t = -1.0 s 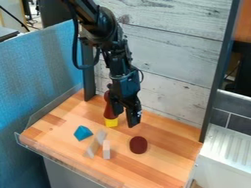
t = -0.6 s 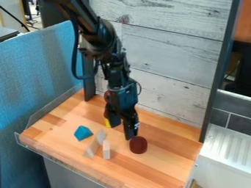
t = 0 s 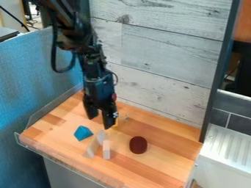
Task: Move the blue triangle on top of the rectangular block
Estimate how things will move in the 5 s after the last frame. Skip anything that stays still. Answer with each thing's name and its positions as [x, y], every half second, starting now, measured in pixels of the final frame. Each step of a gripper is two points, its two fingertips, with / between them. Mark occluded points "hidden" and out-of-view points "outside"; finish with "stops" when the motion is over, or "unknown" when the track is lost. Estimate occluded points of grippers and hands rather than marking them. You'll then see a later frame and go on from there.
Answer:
blue triangular block: [83, 133] [83, 133] [83, 133] [83, 133] [84, 134] [85, 136] [85, 138] [92, 128] [102, 139] [103, 140] [105, 133]
black robot gripper: [92, 118]/[108, 128] [81, 113]/[94, 125] [81, 120]/[91, 130] [80, 126]/[88, 135] [81, 129]/[89, 138] [83, 133]/[90, 140] [84, 136]/[91, 143] [90, 126]/[98, 132] [97, 137]/[109, 143] [98, 138]/[112, 143] [99, 131]/[113, 135]

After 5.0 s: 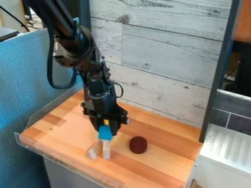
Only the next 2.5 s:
blue triangular block: [105, 133] [103, 139] [105, 141] [107, 144] stops
black robot gripper: [99, 131]/[113, 135] [97, 137]/[111, 141] [99, 139]/[113, 143] [100, 142]/[115, 147] [99, 142]/[114, 147] [98, 141]/[117, 148]

